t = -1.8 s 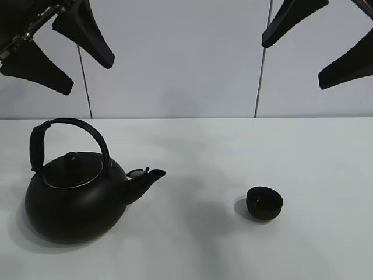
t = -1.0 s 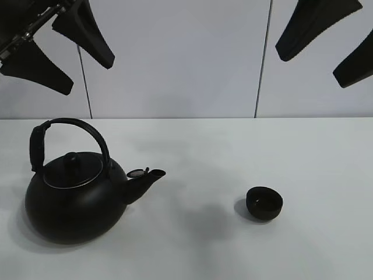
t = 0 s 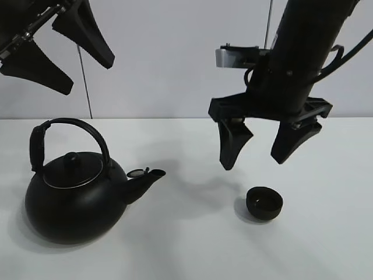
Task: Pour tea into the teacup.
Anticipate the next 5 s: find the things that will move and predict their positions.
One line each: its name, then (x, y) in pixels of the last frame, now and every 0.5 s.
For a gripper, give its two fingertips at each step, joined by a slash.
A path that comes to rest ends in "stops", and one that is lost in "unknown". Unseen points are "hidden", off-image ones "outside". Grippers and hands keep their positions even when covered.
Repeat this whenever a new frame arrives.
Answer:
small black teacup: (264, 204) (264, 204) (264, 204) (264, 204) (261, 202) (241, 176) (224, 177) (208, 185) (193, 194) stops
right gripper: (227, 169)/(279, 163) (234, 193)/(283, 181) (236, 206)/(284, 192) (236, 210)/(279, 197) (240, 208)/(273, 199) (222, 181)/(252, 178) (205, 180)/(236, 179) (190, 188)/(222, 187) (175, 197)/(209, 195) (174, 196)/(211, 195) (177, 182)/(214, 183)

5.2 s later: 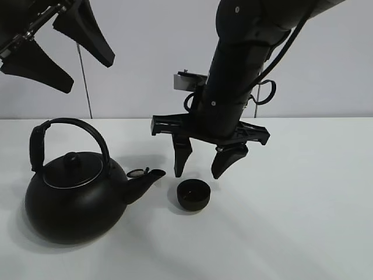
left gripper: (70, 90)/(111, 64) (70, 90)/(111, 64) (70, 90)/(111, 64) (70, 90)/(111, 64) (70, 90)/(111, 64) (70, 90)/(111, 64) (70, 90)/(111, 64) (70, 90)/(111, 64) (70, 90)/(111, 64) (48, 61)/(89, 44) (12, 14)/(55, 10)
right gripper: (178, 177)/(215, 178) (202, 150)/(240, 153) (237, 92)/(277, 101) (260, 81)/(302, 95) (284, 71)/(326, 88) (303, 63)/(345, 83) stops

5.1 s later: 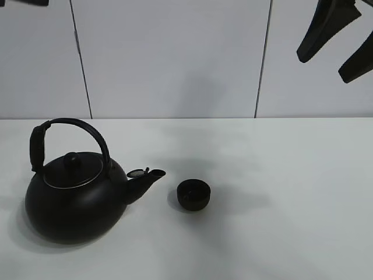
black teapot: (82, 190) (82, 190) (82, 190) (82, 190) (82, 190) (82, 190) (81, 190) (83, 184) (96, 161) (107, 145) (111, 156)
left gripper: (3, 3)/(47, 2) (13, 76)/(0, 87) outside (44, 147)/(15, 178) (54, 148)/(32, 176) (65, 150)/(53, 173) (66, 149)/(60, 172) (57, 139)/(61, 163) (68, 114)/(71, 133) (78, 99)/(91, 114) (85, 111)/(107, 127)

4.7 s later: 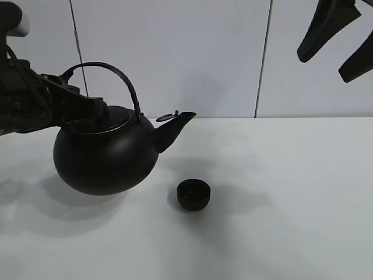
black teapot: (111, 141) (112, 167) (115, 159) (119, 162) (118, 165) (111, 171) (110, 172) (112, 169) stops
left gripper: (82, 96)/(102, 109) (88, 120)/(111, 141) (93, 113)/(113, 139) (101, 114)/(118, 142) (98, 118)/(118, 145) (97, 121)/(114, 152) (99, 121)/(115, 154) (102, 118)/(120, 151) stops

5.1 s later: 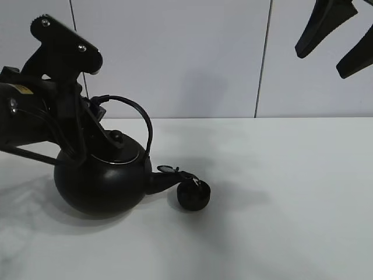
black teapot: (109, 168) (122, 158) (102, 175) (83, 183) (82, 187) (84, 191) (80, 195) stops
left gripper: (104, 116)/(119, 151) (102, 112)/(123, 134) (74, 130)/(96, 150) (52, 139)/(69, 159) (53, 143)/(65, 164) (57, 145)/(67, 170) (55, 150)/(58, 175) (41, 144)/(32, 162) (41, 68)/(54, 69) (81, 55)/(123, 39) (91, 81)/(147, 62)

